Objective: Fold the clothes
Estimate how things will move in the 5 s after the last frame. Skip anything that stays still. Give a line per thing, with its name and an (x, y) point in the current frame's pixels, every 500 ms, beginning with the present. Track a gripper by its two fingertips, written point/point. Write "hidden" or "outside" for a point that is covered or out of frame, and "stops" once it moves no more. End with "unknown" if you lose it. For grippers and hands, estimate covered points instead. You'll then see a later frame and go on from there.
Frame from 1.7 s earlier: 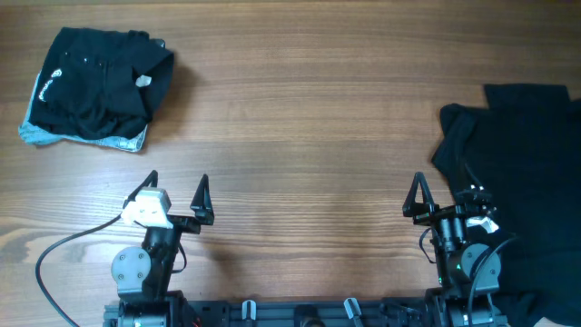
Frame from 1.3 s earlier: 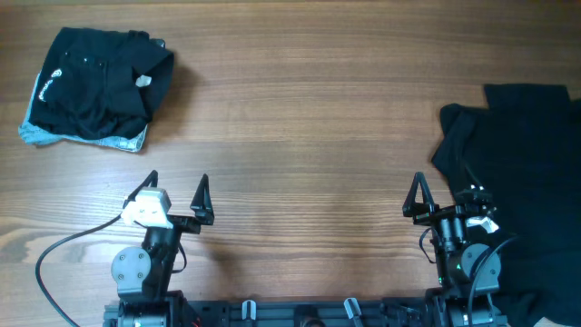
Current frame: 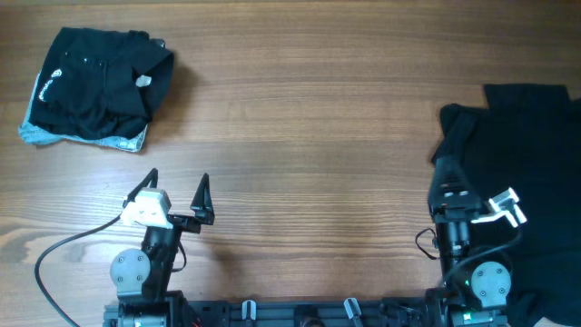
black t-shirt: (525, 195) (525, 195) (525, 195) (469, 174) (412, 152) (375, 139) (365, 139) (363, 139) (362, 140) (361, 140) (367, 138)
robot's left gripper: (154, 171)/(201, 174) (163, 158)/(208, 166) (169, 116)/(209, 109) (174, 118)/(213, 111) (174, 116)/(212, 109) (167, 107)/(207, 100) (245, 93)/(255, 93) (252, 97)/(254, 97) (187, 96)/(187, 96) (213, 88)/(244, 84) (220, 104)/(246, 101)
robot's right gripper: (446, 158)/(441, 160) (399, 132)/(441, 134) (406, 62)/(451, 77) (440, 102)/(466, 119) (386, 82)/(387, 83) (264, 116)/(291, 116) (398, 98)/(424, 114) (400, 120)/(425, 136) (443, 121)/(472, 145) (515, 138)/(535, 167) (521, 128)/(522, 128)

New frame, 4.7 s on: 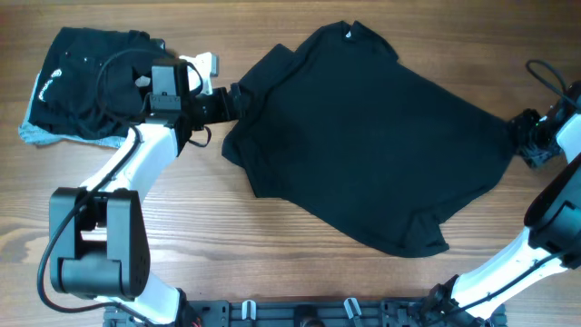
black t-shirt: (361, 140) (370, 138) (377, 136) (377, 136) (317, 128) (317, 128) (317, 128) (317, 128) (317, 128) (319, 130) (326, 130)
robot's left gripper: (224, 100)/(253, 96) (223, 104)/(252, 103) (231, 98)/(264, 102) (244, 103)/(244, 103) (176, 96)/(181, 94) (200, 99)/(213, 96) (217, 101)/(236, 99) (215, 100)/(235, 99) (213, 100)/(233, 99) (214, 119)/(229, 118) (214, 121)/(229, 120)
robot's right gripper: (509, 128)/(524, 149) (541, 100)/(554, 119) (495, 80)/(512, 101) (469, 92)/(491, 111) (449, 146)/(469, 166) (442, 148)/(446, 152) (423, 171)/(446, 191) (400, 218)/(410, 229) (419, 238)/(423, 243) (431, 152)/(434, 155) (428, 160)/(429, 162)

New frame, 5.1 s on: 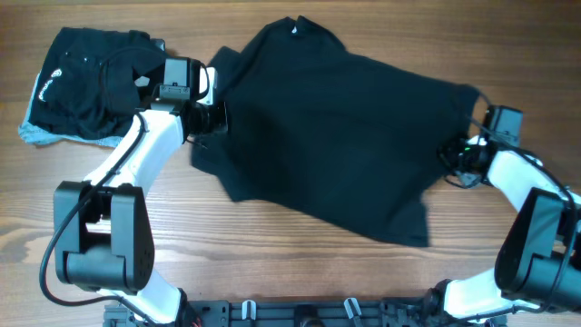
black t-shirt: (328, 130) (317, 132) (307, 134) (299, 136) (300, 135) (301, 133) (356, 127) stops
robot's left gripper: (213, 120)/(230, 119) (237, 110)/(256, 113) (200, 120)/(200, 120) (178, 124)/(180, 123) (164, 103)/(184, 94) (182, 104)/(204, 97) (197, 110)/(221, 105) (236, 169)/(259, 169) (248, 174)/(259, 174) (254, 170)/(254, 170) (252, 171)/(253, 171)
robot's right gripper: (443, 156)/(443, 157) (463, 106)/(475, 120) (440, 144)/(451, 157) (415, 182)/(420, 186) (434, 146)/(441, 151) (422, 139)/(422, 139) (465, 98)/(480, 111) (447, 137)/(463, 154) (436, 175)/(453, 194) (455, 185)/(469, 207) (477, 216)/(485, 235)

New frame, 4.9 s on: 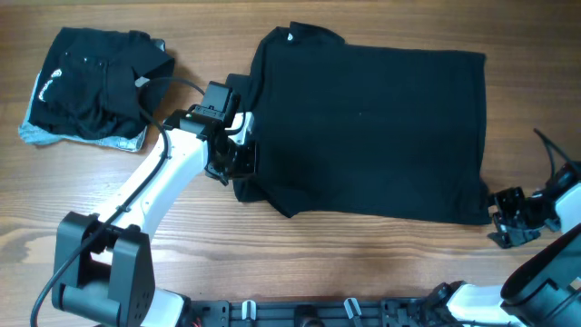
black t-shirt: (360, 126) (360, 121) (361, 115) (361, 109) stops
robot's left gripper: (252, 171)/(253, 171) (250, 174)/(251, 174) (250, 146)/(250, 146) (240, 110)/(240, 110) (239, 107)/(248, 107) (248, 128)/(271, 130) (276, 135)/(282, 136) (259, 120)/(271, 121) (259, 133)/(260, 133) (264, 89)/(268, 89) (221, 134)/(249, 133)
robot's right gripper: (480, 209)/(490, 235) (480, 225)/(481, 226) (504, 180)/(504, 181) (491, 154)/(491, 155) (488, 131)/(495, 155) (465, 158)/(477, 182) (458, 152)/(472, 175) (460, 149)/(474, 171) (460, 149)/(474, 172) (462, 144)/(476, 167) (461, 161)/(477, 185)

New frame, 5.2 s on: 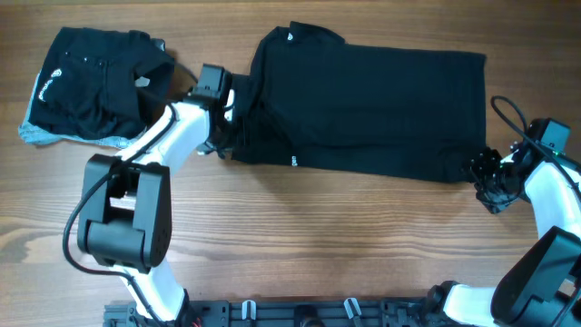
black t-shirt: (360, 107) (333, 113) (320, 121) (315, 127) stops
robot's left gripper: (220, 145)/(249, 143) (203, 154)/(204, 154) (193, 159)/(194, 159) (180, 178)/(187, 175) (162, 161)/(186, 151) (171, 152)/(194, 143) (209, 168)/(217, 166) (205, 163)/(214, 161) (206, 162)/(214, 160) (202, 166)/(213, 163) (201, 162)/(214, 159)
robot's right gripper: (462, 169)/(480, 196) (436, 179)/(455, 201) (417, 186)/(425, 193) (451, 199)/(462, 210) (446, 187)/(473, 214) (411, 147)/(431, 156) (423, 164)/(445, 192) (454, 147)/(460, 164) (419, 182)/(419, 182) (442, 180)/(453, 189) (414, 194)/(425, 203)

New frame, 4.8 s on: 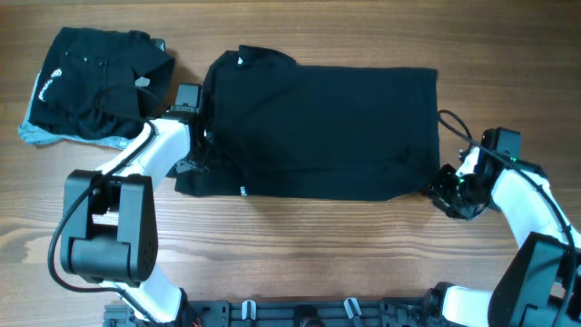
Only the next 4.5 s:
robot's right gripper: (424, 192)/(433, 201) (414, 177)/(427, 187) (453, 176)/(459, 182) (416, 177)/(434, 187) (421, 185)/(422, 185) (415, 185)/(415, 185) (441, 191)/(464, 209) (431, 197)/(440, 204) (449, 172)/(452, 174) (441, 140)/(449, 145)

